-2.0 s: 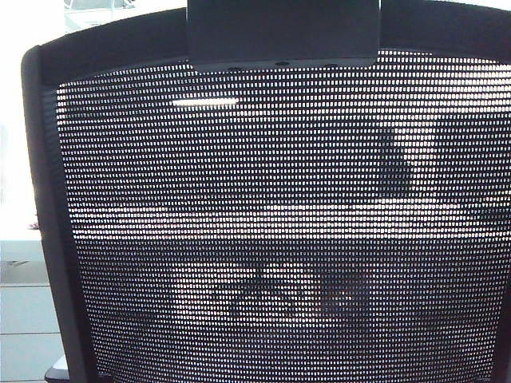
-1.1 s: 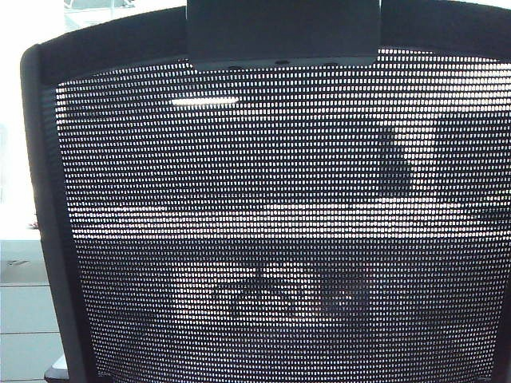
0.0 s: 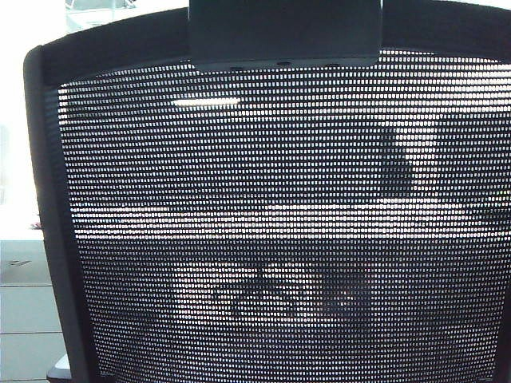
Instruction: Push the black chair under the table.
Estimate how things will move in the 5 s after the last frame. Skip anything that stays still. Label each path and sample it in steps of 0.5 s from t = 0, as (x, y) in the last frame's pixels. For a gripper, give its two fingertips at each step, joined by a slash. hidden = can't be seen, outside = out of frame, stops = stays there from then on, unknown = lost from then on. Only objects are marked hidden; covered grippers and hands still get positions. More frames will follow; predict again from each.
black mesh office chair: (283, 214) (283, 214) (283, 214) (283, 214) (281, 214) (284, 215) (288, 217) (282, 219) (275, 220) (266, 222) (260, 223)
robot's left gripper: outside (49, 54)/(49, 54) (57, 104)/(57, 104) (84, 105)/(84, 105) (89, 98)/(89, 98) (95, 99)/(95, 99) (115, 107)/(115, 107) (99, 105)/(99, 105) (125, 120)/(125, 120) (128, 129)/(128, 129) (119, 129)/(119, 129)
robot's right gripper: outside outside outside outside (506, 73)/(506, 73) (481, 91)/(481, 91) (456, 107)/(456, 107) (426, 116)/(427, 116) (407, 122)/(407, 122) (386, 128)/(386, 128) (365, 135)/(365, 135)

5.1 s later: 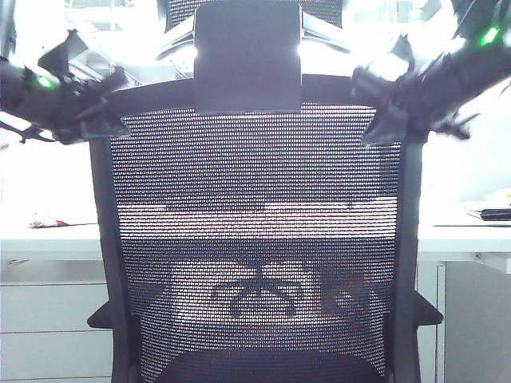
robot's left gripper: (123, 131)/(123, 131) (139, 139)/(139, 139) (148, 139)/(148, 139) (147, 136)/(147, 136) (151, 131)/(151, 131) (96, 45)/(96, 45) outside outside outside outside outside
robot's right gripper: (363, 141)/(363, 141) (352, 146)/(352, 146) (348, 139)/(348, 139) (352, 134)/(352, 134) (360, 128)/(360, 128) (399, 78)/(399, 78) (477, 28)/(477, 28) (496, 30)/(496, 30) stops

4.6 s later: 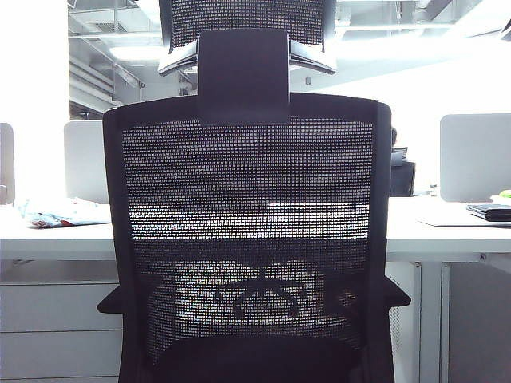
robot's right gripper: (496, 33)/(496, 33) (496, 33)/(496, 33) (496, 33)/(496, 33) (496, 33)/(496, 33) (496, 33)/(496, 33) (496, 33)/(496, 33) outside outside outside outside outside

